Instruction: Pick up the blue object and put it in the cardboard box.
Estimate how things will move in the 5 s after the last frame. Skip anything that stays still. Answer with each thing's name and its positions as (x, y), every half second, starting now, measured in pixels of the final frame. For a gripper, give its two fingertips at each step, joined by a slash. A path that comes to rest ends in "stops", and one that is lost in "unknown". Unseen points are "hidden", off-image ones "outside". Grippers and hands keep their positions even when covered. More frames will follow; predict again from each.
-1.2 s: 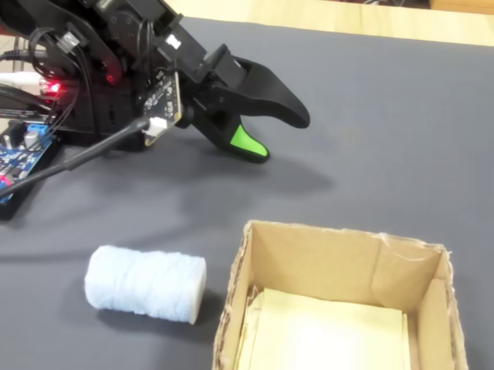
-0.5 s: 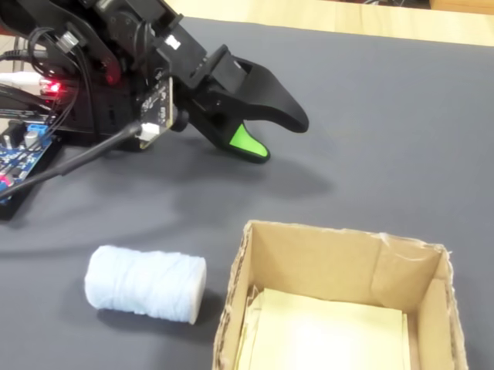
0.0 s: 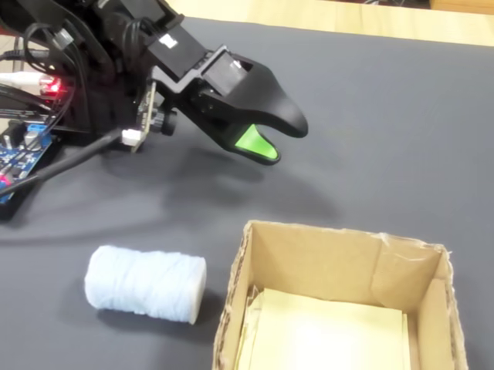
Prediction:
light blue thread spool: (145, 284) (145, 284) (145, 284) (145, 284) (143, 288) (143, 288) (145, 263) (205, 205) (321, 254) (339, 317) (341, 321)
black robot gripper: (303, 133)/(276, 160) (273, 170)/(258, 170) (220, 168)/(227, 158) (198, 209)/(215, 187) (149, 285)/(176, 243) (150, 315)/(173, 267) (161, 288)/(174, 253) (236, 209)/(230, 216) (347, 163)/(313, 207) (379, 128)/(336, 176) (373, 90)/(331, 139)

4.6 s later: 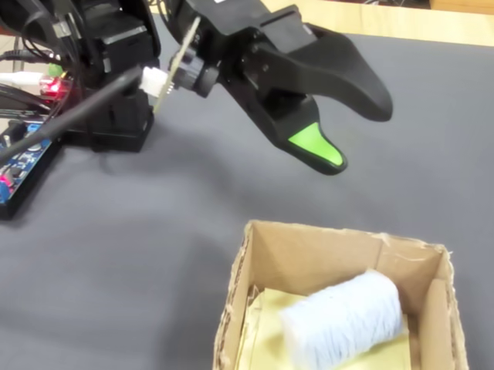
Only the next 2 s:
black robot gripper: (387, 116)/(342, 166) (370, 83)/(328, 132) (321, 117)/(277, 152) (313, 121)/(271, 156) (306, 125)/(265, 160)

